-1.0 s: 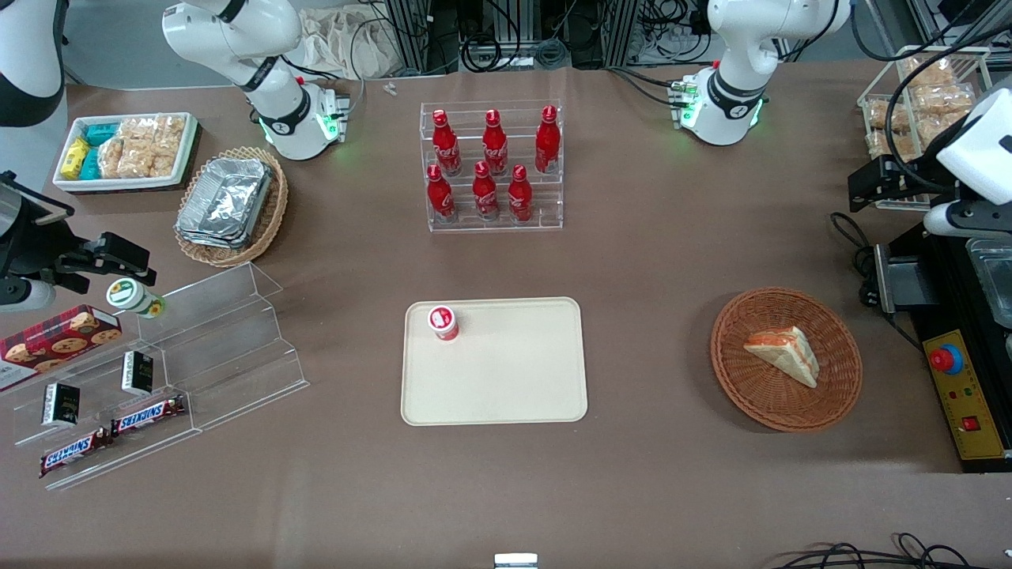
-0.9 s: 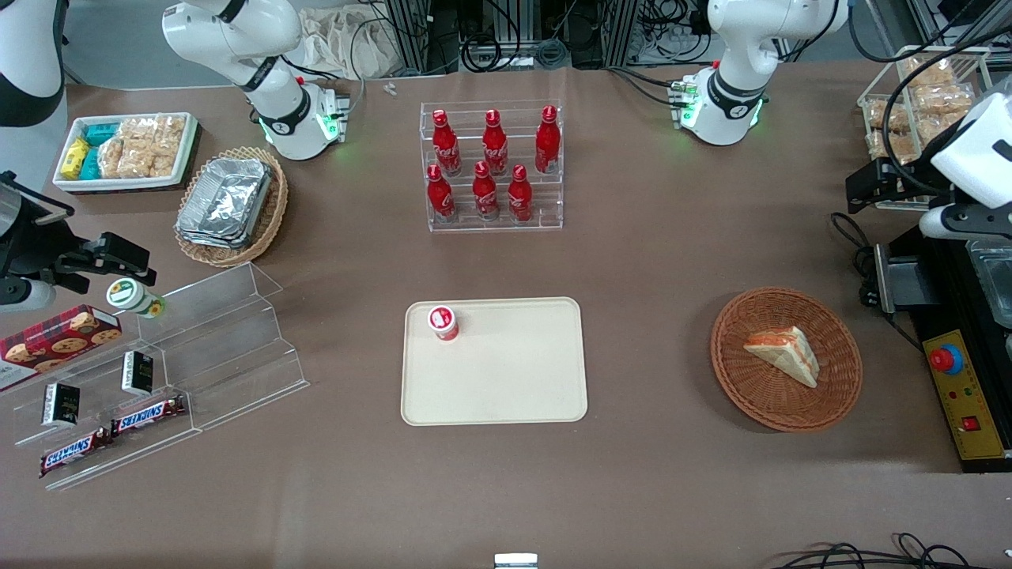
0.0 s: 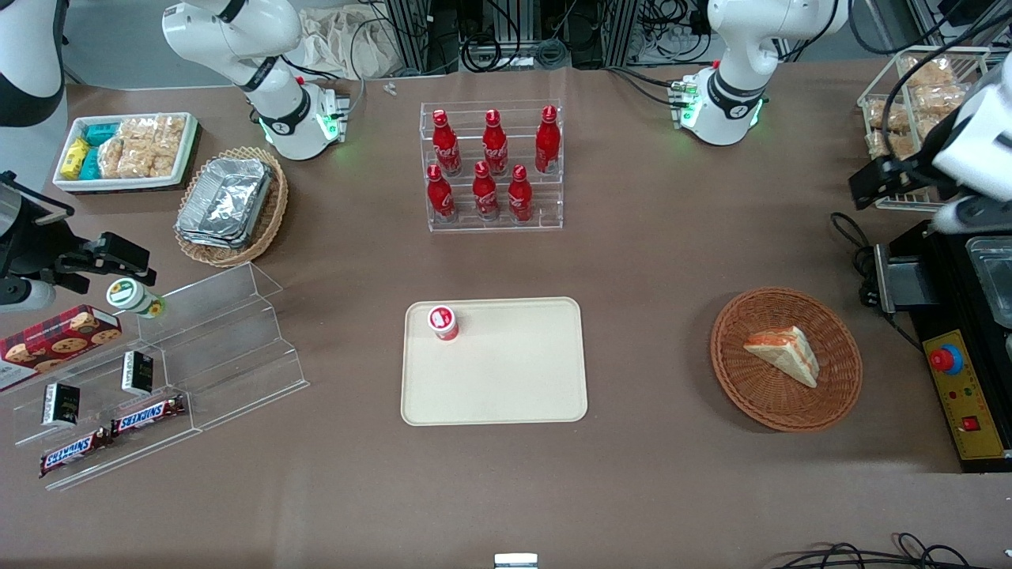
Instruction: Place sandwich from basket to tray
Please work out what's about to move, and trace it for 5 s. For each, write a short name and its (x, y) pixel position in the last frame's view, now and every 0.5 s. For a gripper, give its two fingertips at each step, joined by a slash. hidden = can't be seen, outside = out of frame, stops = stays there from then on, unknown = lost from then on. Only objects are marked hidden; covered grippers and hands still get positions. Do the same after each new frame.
gripper: (856, 206)/(929, 199) (905, 190)/(981, 176) (909, 194)/(985, 179) (906, 201)/(981, 187) (897, 206)/(970, 193) (877, 225)/(947, 215) (829, 283)/(879, 260) (805, 349)/(836, 314) (781, 368)/(804, 330) (785, 363)/(805, 326) (786, 355)/(794, 340)

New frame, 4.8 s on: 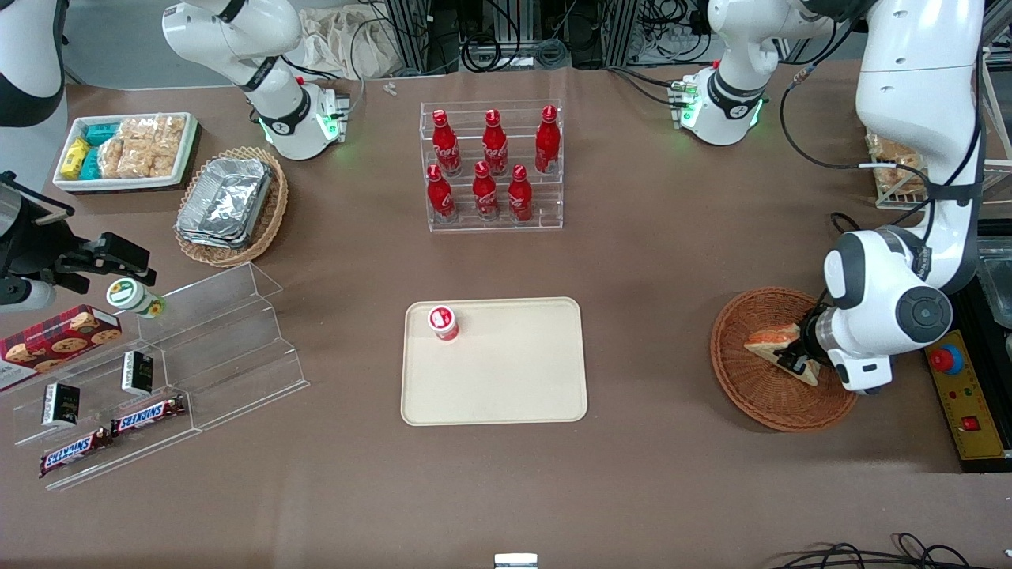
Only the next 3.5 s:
triangular sandwich: (786, 352) (798, 337) (725, 309) (614, 326) (573, 335) (569, 337) stops
gripper: (782, 357)/(794, 334) (795, 335)/(804, 322) (724, 297)/(733, 294) (607, 303)/(617, 302) (565, 315)/(574, 315) (565, 326)/(574, 326) (546, 325)/(584, 324) (593, 285)/(645, 277)

